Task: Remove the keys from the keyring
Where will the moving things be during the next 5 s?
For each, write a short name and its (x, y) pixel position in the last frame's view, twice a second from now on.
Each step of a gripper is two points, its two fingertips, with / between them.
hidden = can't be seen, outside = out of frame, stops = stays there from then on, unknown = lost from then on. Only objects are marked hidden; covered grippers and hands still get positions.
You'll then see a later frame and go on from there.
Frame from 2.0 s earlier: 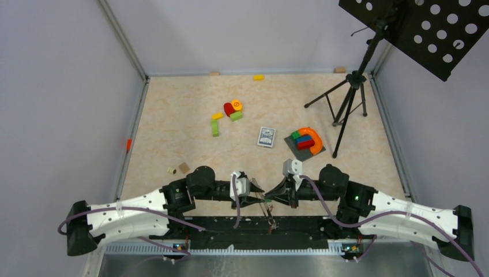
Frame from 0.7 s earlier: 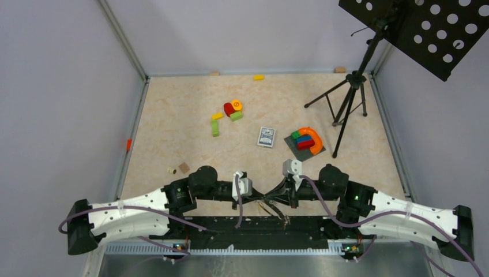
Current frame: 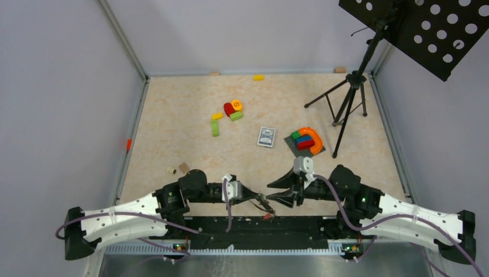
robot's left gripper: (260, 196)/(260, 196) (257, 191)/(257, 191) (257, 190)/(257, 190) (256, 187)/(256, 187) (257, 186)/(257, 186) (257, 187)/(257, 187) (255, 188)/(255, 188) (254, 192)/(254, 192) (254, 196)/(254, 196) stops
robot's right gripper: (266, 195)/(267, 186) (268, 193)/(268, 192) (266, 197)/(266, 197) (262, 202)/(262, 202) (257, 205)/(257, 205) (252, 207)/(252, 207) (254, 208)/(254, 206) (268, 185)/(269, 182) (259, 196)/(259, 191) (258, 198)/(259, 193) (256, 199)/(256, 194)

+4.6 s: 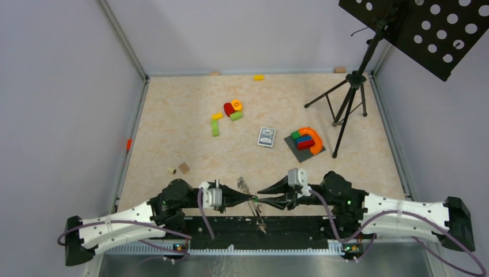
large metal keyring with tagged keys: (252, 204) (253, 204) (254, 204) (254, 204) (254, 204) (256, 206) (257, 207) (259, 209) (261, 210) (260, 209) (256, 209)
robot's left gripper: (255, 197)/(255, 197) (255, 198)/(255, 198) (255, 198)/(255, 198) (255, 198)/(255, 198) (255, 196)/(255, 197) (258, 199)/(258, 200) (260, 201)/(260, 202) (261, 203)/(261, 205) (261, 205)/(261, 206) (261, 204)/(261, 204) (257, 202)/(257, 202)
robot's right gripper: (257, 199)/(257, 193) (256, 198)/(256, 194) (256, 199)/(256, 195) (256, 198)/(256, 198) (257, 198)/(257, 198) (259, 200)/(259, 200) (260, 202)/(260, 202) (261, 203)/(261, 203) (260, 202)/(260, 202) (259, 201)/(259, 200) (264, 189)/(265, 187)

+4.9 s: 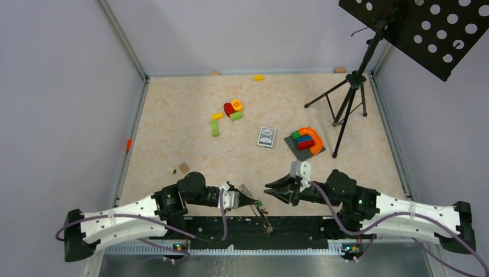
large metal keyring with tagged keys: (257, 208) (255, 213) (253, 218) (252, 220) (251, 220) (252, 217) (252, 215) (254, 208) (254, 206) (253, 208) (253, 210)
robot's left gripper: (258, 203)/(258, 203) (255, 205)/(255, 205) (254, 215)/(254, 215) (254, 217)/(254, 217) (254, 218)/(254, 218) (254, 215)/(254, 215) (255, 211)/(255, 211) (256, 203)/(256, 203) stops
robot's right gripper: (264, 189)/(265, 186) (263, 202)/(264, 192) (261, 214)/(259, 201) (259, 220)/(256, 208) (256, 218)/(255, 214) (257, 213)/(257, 213) (258, 209)/(258, 209) (260, 202)/(260, 202) (261, 198)/(261, 198) (261, 198)/(261, 198) (261, 204)/(261, 204)

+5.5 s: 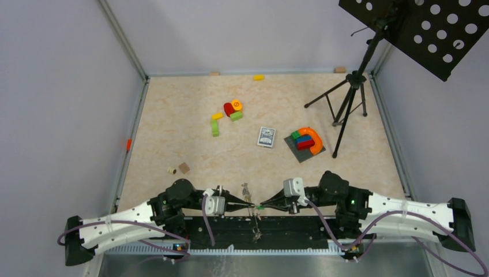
robot's right gripper: (261, 204)/(261, 204) (261, 201)/(261, 201) (258, 202)/(258, 202) (262, 200)/(262, 194) (261, 199)/(261, 195) (257, 206)/(256, 200) stops

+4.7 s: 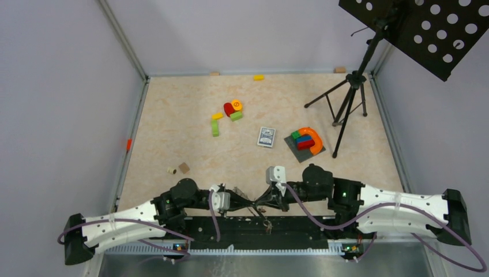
large metal keyring with tagged keys: (254, 208) (254, 208) (240, 215) (230, 218) (229, 217) (229, 217) (236, 211) (245, 203) (254, 195) stops
robot's left gripper: (256, 204)/(256, 205) (256, 204)/(256, 205) (257, 203)/(257, 203) (244, 174)/(248, 179) (203, 190)/(217, 183) (202, 208)/(215, 199) (230, 207)/(237, 203) (257, 182)/(258, 182) (227, 189)/(241, 183) (223, 190)/(230, 188) (231, 186)/(231, 186)
robot's right gripper: (255, 202)/(255, 202) (255, 202)/(255, 202) (250, 197)/(250, 197) (259, 188)/(261, 184) (259, 189)/(263, 184) (257, 189)/(261, 184) (259, 186)/(264, 181) (278, 173)/(283, 170) (277, 181)/(284, 178) (266, 187)/(272, 184) (258, 188)/(258, 188)

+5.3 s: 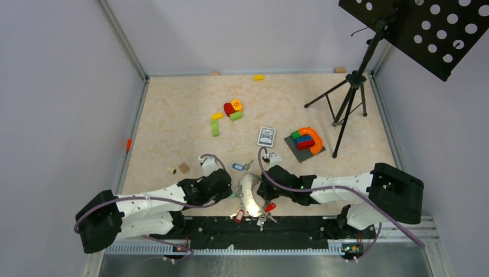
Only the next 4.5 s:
robot's left gripper: (231, 190)/(231, 190) (231, 189)/(231, 189) (231, 189)/(231, 189) (229, 188)/(230, 188) (230, 183)/(236, 182) (242, 186)/(247, 186) (241, 190)/(246, 191) (243, 191)/(247, 191) (247, 188)/(250, 188) (248, 188)/(251, 188)
robot's right gripper: (258, 191)/(258, 191) (263, 188)/(263, 188) (274, 186)/(274, 186) (274, 182)/(276, 182) (272, 184)/(282, 183) (269, 186)/(279, 186) (269, 189)/(277, 189) (266, 189)/(273, 190) (272, 189)/(276, 190) (274, 189)/(276, 189)

